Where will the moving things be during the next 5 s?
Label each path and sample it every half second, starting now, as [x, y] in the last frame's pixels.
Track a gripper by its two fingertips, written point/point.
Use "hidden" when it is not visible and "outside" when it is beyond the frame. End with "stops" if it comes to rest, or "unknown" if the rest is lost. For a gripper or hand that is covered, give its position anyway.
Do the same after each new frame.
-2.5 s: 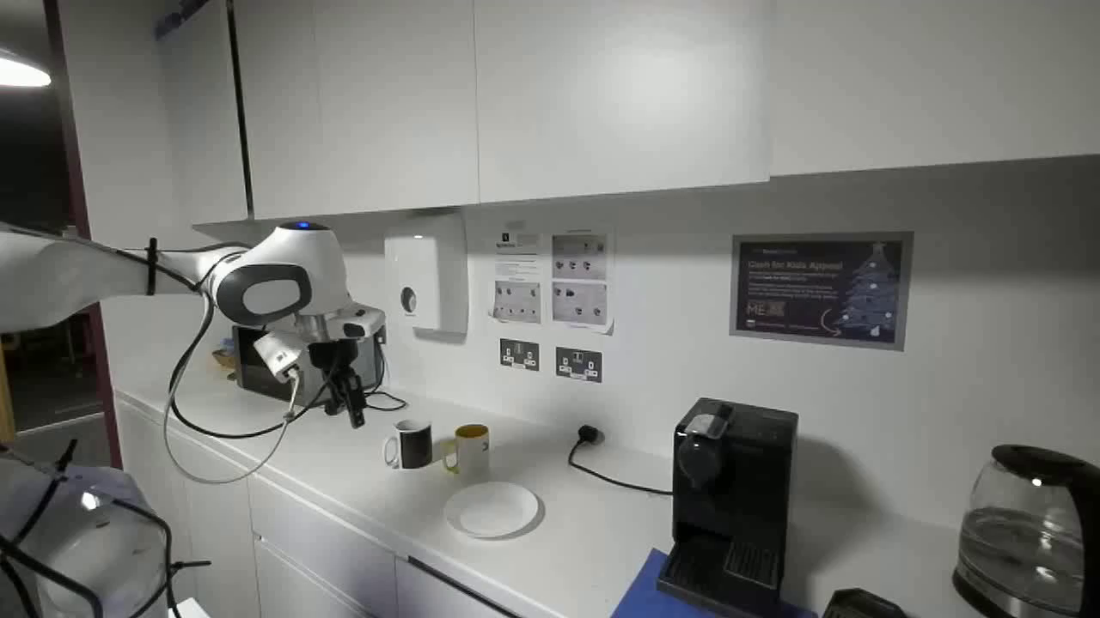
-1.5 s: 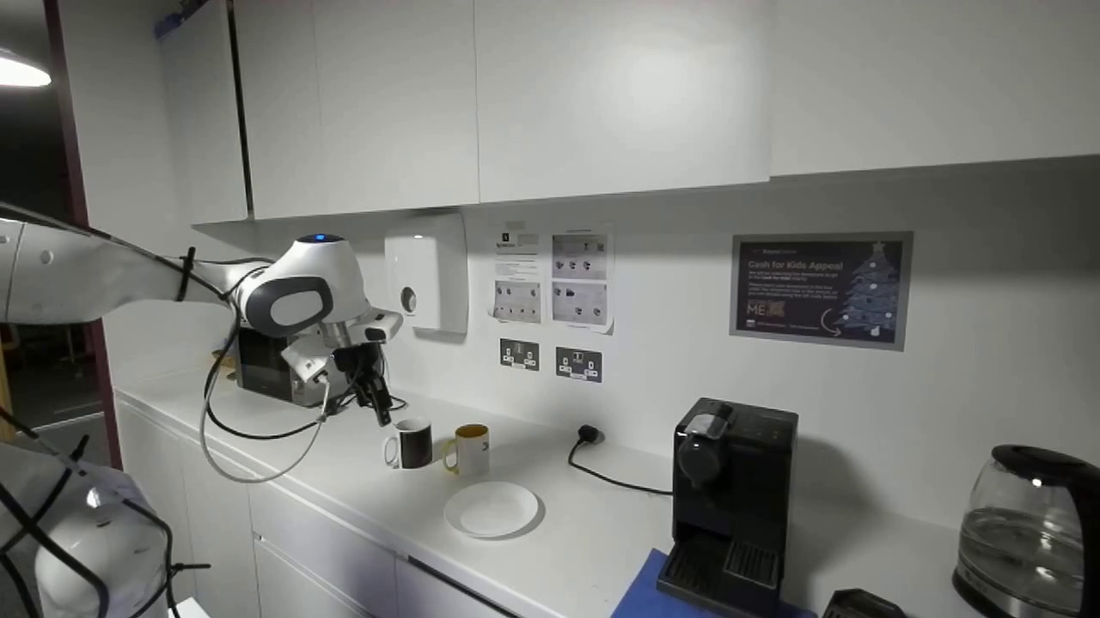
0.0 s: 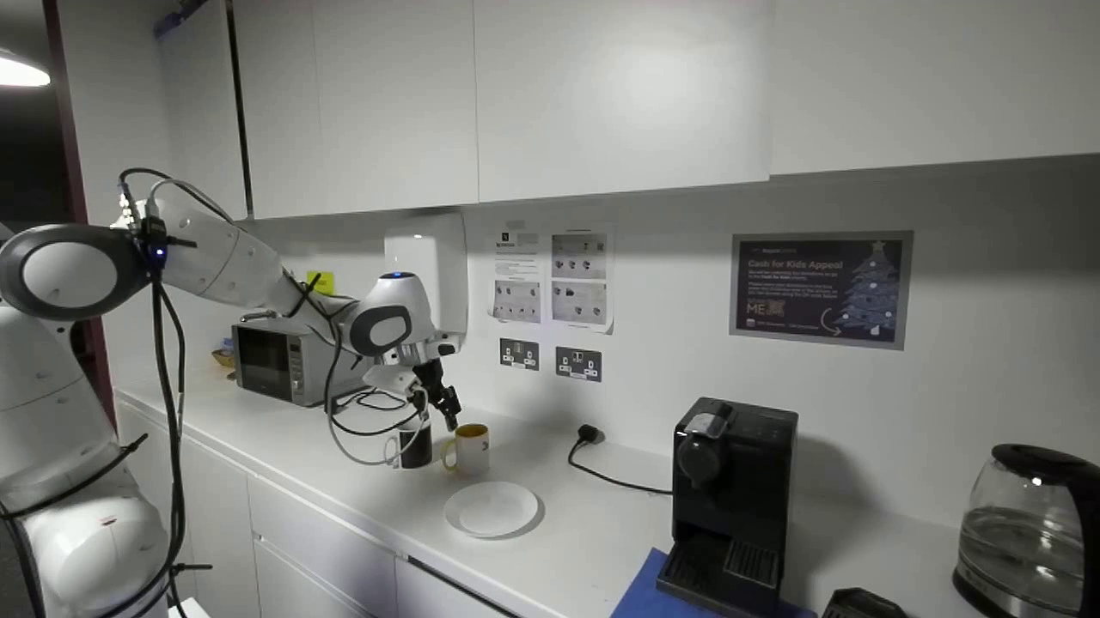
gripper: [453, 430]/[427, 422] [455, 433]/[431, 423] [450, 436]/[429, 424] [456, 441]/[438, 427] [456, 444]/[438, 430] [459, 449]/[445, 435] [459, 449]/[445, 434] [460, 452]/[447, 438] [459, 452]/[451, 444] stops

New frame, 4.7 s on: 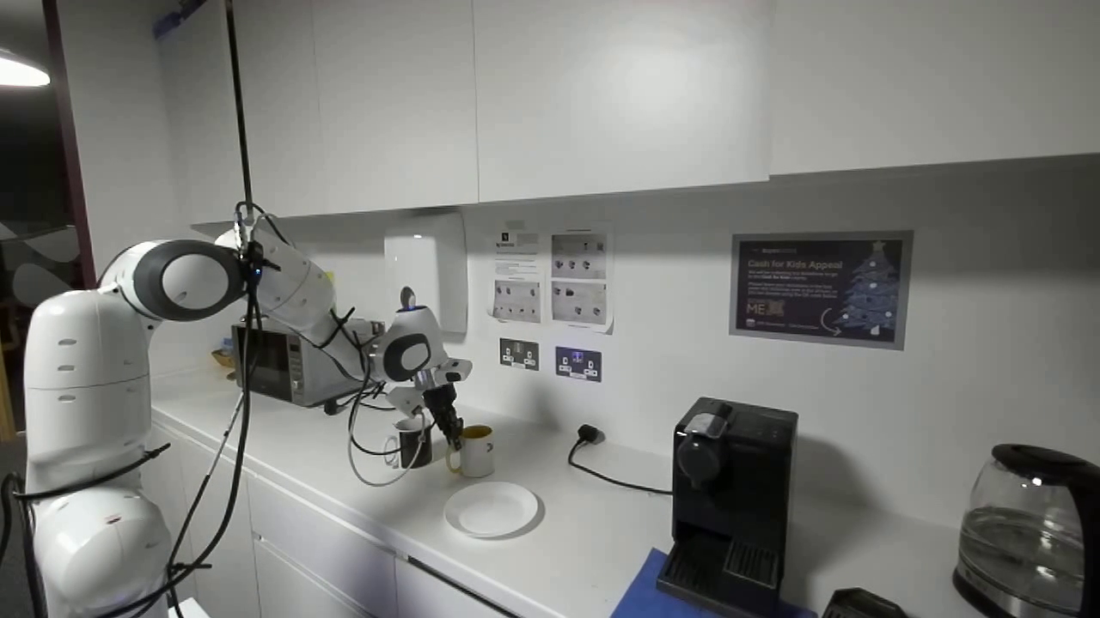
white and yellow mug: [474, 452] [476, 451] [472, 448] [470, 444] [461, 437] [452, 430] [446, 426] [441, 423] [442, 420] stops
gripper: [458, 450]/[455, 448] [463, 449]/[458, 448] [461, 444]/[455, 443] [460, 442]/[455, 441] [452, 430]/[446, 430] [441, 425]/[435, 425] [440, 424]/[434, 425] [436, 421]/[430, 422] [434, 416]/[428, 418] [440, 411]/[434, 414] [440, 406]/[434, 409]

